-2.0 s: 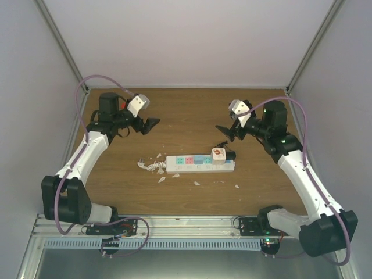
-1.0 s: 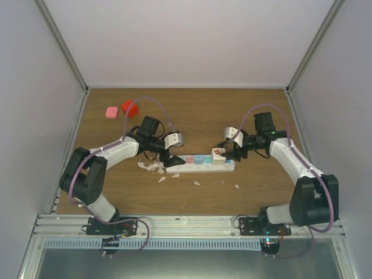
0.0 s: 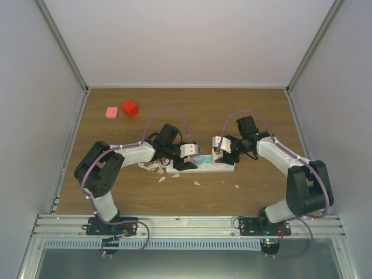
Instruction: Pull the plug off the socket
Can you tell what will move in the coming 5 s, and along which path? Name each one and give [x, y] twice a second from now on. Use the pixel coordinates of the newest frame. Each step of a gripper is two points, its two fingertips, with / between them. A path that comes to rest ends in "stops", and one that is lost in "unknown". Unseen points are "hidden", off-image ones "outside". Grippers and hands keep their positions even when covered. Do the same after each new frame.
light blue plug: [199, 159] [199, 159] [199, 159] [198, 158] [199, 158] [185, 140] [154, 126] [128, 121] [113, 124] [108, 126] hidden
robot's left gripper: [196, 156]/[197, 168] [199, 156]/[199, 164] [199, 157]/[199, 162] [197, 156]/[198, 162] [198, 154]/[198, 160] [184, 136]/[186, 142] [154, 123]/[157, 128] [124, 117]/[128, 121] [111, 119]/[116, 123] [106, 119]/[110, 123] [104, 118]/[110, 125]
robot's right gripper: [216, 162]/[216, 147] [216, 161]/[216, 148] [215, 161]/[215, 148] [214, 161]/[214, 148] [214, 161]/[214, 148] [214, 161]/[214, 148] [212, 162]/[213, 147] [211, 161]/[212, 143] stops

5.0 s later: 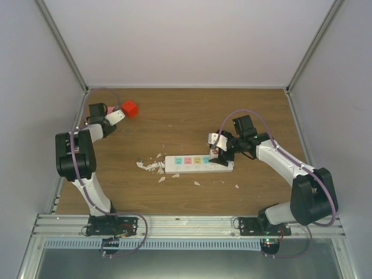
white power strip: [199, 164] [199, 164] [199, 164] [199, 164] [199, 164] [197, 165] [193, 167] [190, 169] stops
black adapter with cable: [228, 154] [228, 154] [228, 154] [228, 154] [228, 154] [227, 155] [223, 157] [219, 160] stops
white cube plug with picture: [217, 156] [217, 156] [217, 156] [217, 156] [217, 156] [215, 157] [212, 159] [208, 161] stops
robot's left gripper: [104, 118]/[110, 125] [106, 118]/[115, 129] [114, 109]/[126, 122] [148, 114]/[156, 130] [163, 123]/[168, 140] [176, 136]/[178, 152] [177, 136]/[179, 153] [180, 143]/[181, 160] [197, 153]/[197, 172] [203, 155]/[203, 174] [206, 156]/[206, 170]
robot's right gripper: [210, 161]/[211, 140] [210, 160]/[211, 138] [220, 155]/[223, 134] [234, 160]/[236, 141] [233, 163]/[234, 147] [228, 163]/[228, 152] [224, 162]/[224, 156] [217, 164]/[217, 159] [214, 167]/[214, 159] [218, 167]/[218, 156] [218, 167]/[218, 160]

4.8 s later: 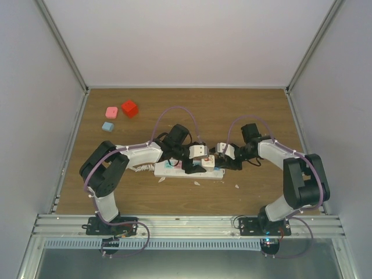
black adapter with cable: [219, 161] [220, 161] [222, 162] [229, 162] [235, 160] [237, 147] [232, 139] [218, 140] [210, 140] [206, 142] [197, 137]
robot's left gripper: [206, 156]/[206, 172] [206, 157]/[206, 169] [207, 156]/[207, 169] [210, 156]/[210, 168] [209, 156]/[209, 168] [207, 155]/[208, 170] [198, 141]/[200, 159] [199, 131]/[198, 153] [207, 133]/[203, 155] [209, 141]/[205, 156] [207, 145]/[204, 154]
robot's right gripper: [218, 167]/[218, 159] [220, 166]/[220, 161] [223, 166]/[223, 161] [227, 166]/[227, 161] [238, 167]/[238, 162] [238, 152]/[239, 147] [237, 142]/[238, 136] [219, 147]/[219, 141] [211, 143]/[210, 138] [208, 148]/[207, 144] [206, 153]/[204, 148]

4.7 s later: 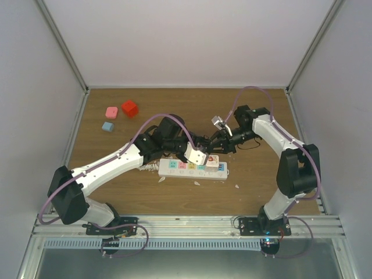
black adapter with cable: [205, 142] [190, 132] [175, 122] [139, 113] [117, 122] [116, 132] [125, 133] [128, 133] stops
robot's left gripper: [208, 143]/[204, 155] [203, 144]/[201, 153] [177, 119]/[178, 129] [134, 105]/[139, 112] [111, 121]/[118, 125] [115, 131]/[121, 134] [124, 131]/[130, 133] [126, 127]/[134, 130] [127, 122]/[141, 130] [164, 125]/[171, 142] [182, 151]/[183, 168]
robot's right gripper: [206, 150]/[204, 147] [207, 154]/[202, 144] [211, 145]/[208, 131] [214, 148]/[217, 130] [221, 141]/[231, 123] [228, 128]/[245, 115] [225, 134]/[239, 119] [223, 138]/[235, 122] [220, 150]/[228, 132] [221, 158]/[225, 138] [214, 166]/[216, 146]

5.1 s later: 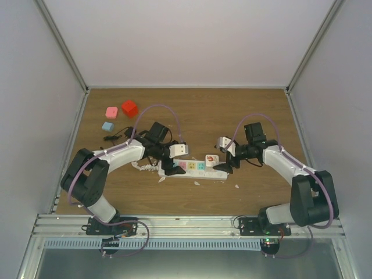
white cube plug with picture: [212, 163] [212, 163] [212, 163] [212, 163] [212, 162] [213, 162] [211, 159] [212, 143] [214, 122] [213, 118] [212, 118]
robot's left gripper: [184, 155]/[185, 173] [188, 161]/[187, 181] [188, 158]/[188, 178] [188, 160]/[188, 178] [188, 160]/[188, 177] [189, 160]/[189, 177] [189, 160]/[189, 176] [190, 147]/[191, 166] [185, 117]/[192, 139] [190, 107]/[199, 128] [202, 113]/[212, 133]
robot's right gripper: [214, 168]/[215, 148] [212, 172]/[212, 152] [211, 173]/[211, 155] [210, 170]/[211, 156] [210, 169]/[211, 157] [211, 168]/[212, 156] [210, 166]/[212, 154] [213, 151]/[215, 140] [212, 125]/[217, 115] [212, 115]/[218, 110] [210, 118]/[216, 115]

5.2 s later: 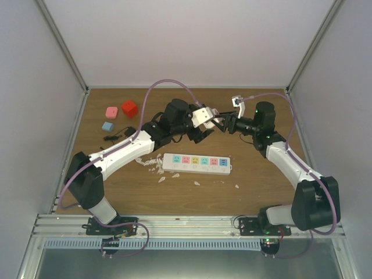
white cube plug with picture: [212, 119] [211, 118] [210, 118] [207, 117] [189, 118] [161, 128] [132, 139] [120, 154] [117, 158] stops
robot's left gripper: [203, 112]/[213, 131] [204, 113]/[213, 128] [206, 113]/[215, 127] [204, 114]/[212, 126] [183, 113]/[191, 124] [147, 124]/[155, 133] [122, 137]/[131, 145] [113, 153]/[122, 161] [111, 157]/[120, 164] [108, 154]/[122, 166] [106, 150]/[120, 162]
robot's right gripper: [210, 118]/[215, 116] [210, 117]/[215, 115] [210, 117]/[215, 116] [209, 119]/[215, 116] [208, 120]/[217, 113] [207, 131]/[216, 116] [205, 144]/[211, 126] [197, 156]/[202, 136] [194, 165]/[197, 146] [192, 170]/[193, 151] [189, 173]/[189, 154]

